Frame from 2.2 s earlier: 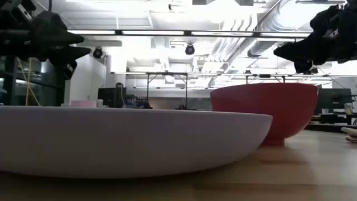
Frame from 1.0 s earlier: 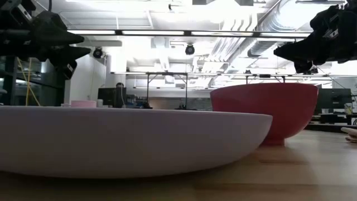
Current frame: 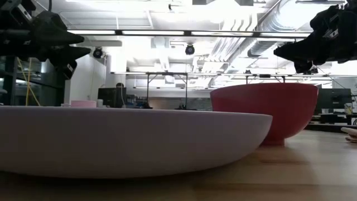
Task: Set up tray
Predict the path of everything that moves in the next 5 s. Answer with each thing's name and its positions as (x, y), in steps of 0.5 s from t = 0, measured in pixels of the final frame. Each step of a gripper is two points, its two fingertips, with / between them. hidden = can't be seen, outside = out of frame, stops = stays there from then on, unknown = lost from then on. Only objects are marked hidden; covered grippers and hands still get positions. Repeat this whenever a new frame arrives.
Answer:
robot's left gripper: (90, 55)/(82, 42) (91, 49)/(85, 33) (95, 23)/(94, 10) (100, 19)/(105, 11) (105, 13)/(112, 10) (100, 53)/(106, 53) (91, 66)/(97, 64) (89, 78)/(96, 77) (92, 88)/(99, 88) (90, 95)/(98, 97) (88, 96)/(96, 98)
robot's right gripper: (276, 52)/(276, 52) (275, 48)/(275, 48) (273, 41)/(273, 41) (273, 40)/(273, 40) (273, 39)/(273, 39) (273, 39)/(273, 39) (273, 44)/(273, 44) (272, 45)/(272, 45) (272, 50)/(272, 50) (272, 56)/(272, 56) (272, 56)/(272, 56)

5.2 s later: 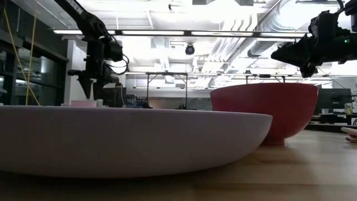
pink mug: (82, 113) (81, 113) (80, 113) (90, 105) (99, 97) (118, 89) (131, 94) (139, 97) (138, 98) (138, 98) (137, 103)
robot's left gripper: (87, 99)/(95, 101) (84, 105)/(91, 107) (85, 106)/(89, 107) (87, 107)/(87, 107) (97, 94)/(98, 94) (129, 77)/(129, 77) (138, 89)/(138, 89) (149, 88)/(149, 88) (147, 91)/(148, 91) (147, 91)/(147, 91) (146, 94)/(147, 94)

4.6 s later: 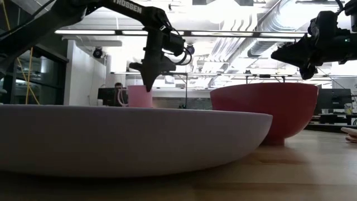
pink mug: (138, 98) (137, 104) (138, 111) stops
robot's left gripper: (147, 91)/(147, 91) (146, 98)/(146, 98) (147, 106)/(147, 106) (148, 107)/(148, 107) (147, 107)/(151, 107) (146, 106)/(149, 107) (146, 106)/(150, 107) (144, 104)/(148, 105) (150, 86)/(154, 86) (151, 58)/(155, 56) (143, 29)/(147, 26)

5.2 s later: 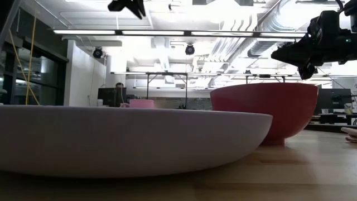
robot's left gripper: (142, 19)/(146, 16) (143, 7)/(147, 2) outside outside outside outside outside outside (115, 42)/(118, 38) (123, 67)/(126, 65) (104, 95)/(106, 94)

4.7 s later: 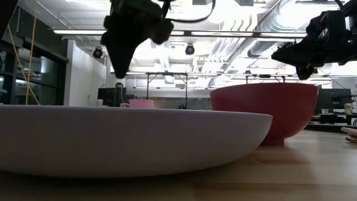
pale lavender plate: (109, 141) (109, 141) (109, 141) (109, 141) (109, 141) (109, 141) (109, 141) (112, 140) (112, 141) (109, 140) (100, 129)
robot's left gripper: (117, 79)/(120, 78) (104, 97)/(106, 97) (104, 95)/(105, 92) (110, 98)/(112, 96) (111, 98)/(113, 96) (115, 99)/(120, 97) (120, 103)/(126, 100) (115, 117)/(120, 118) (116, 130)/(120, 132) (109, 130)/(110, 130) (99, 128)/(99, 128)

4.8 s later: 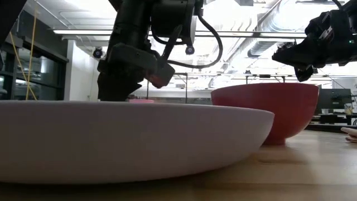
pale lavender plate: (105, 140) (92, 114) (84, 73) (99, 8) (121, 0) (162, 11) (183, 29) (190, 49) (195, 67) (198, 85) (192, 98)
robot's left gripper: (105, 129)/(105, 129) (97, 113)/(97, 113) (79, 64)/(79, 63) (60, 18)/(60, 17) (73, 20)/(74, 19) (123, 38)/(124, 37) (141, 52)/(142, 52) (149, 61)/(149, 60) (160, 80)/(161, 80) (157, 89)/(158, 89) (149, 95)/(150, 95)

